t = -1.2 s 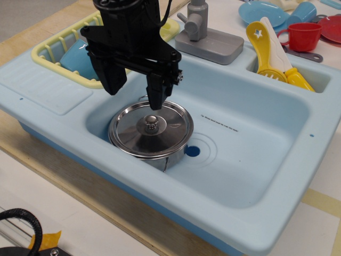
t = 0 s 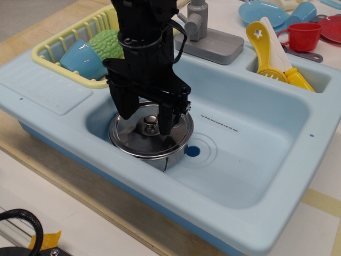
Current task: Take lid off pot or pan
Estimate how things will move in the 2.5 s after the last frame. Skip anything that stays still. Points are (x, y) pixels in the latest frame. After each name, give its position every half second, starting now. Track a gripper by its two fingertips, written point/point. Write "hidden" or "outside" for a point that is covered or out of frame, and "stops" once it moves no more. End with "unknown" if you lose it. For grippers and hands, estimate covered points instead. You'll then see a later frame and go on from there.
steel pot lid: (151, 129) (150, 129) (150, 127) (155, 98) (188, 99) (219, 110)
black robot gripper: (127, 118)/(165, 134) (135, 133)/(150, 138) (135, 131)/(147, 137) (139, 101)/(151, 108) (169, 104)/(183, 111) (199, 116)/(213, 123)

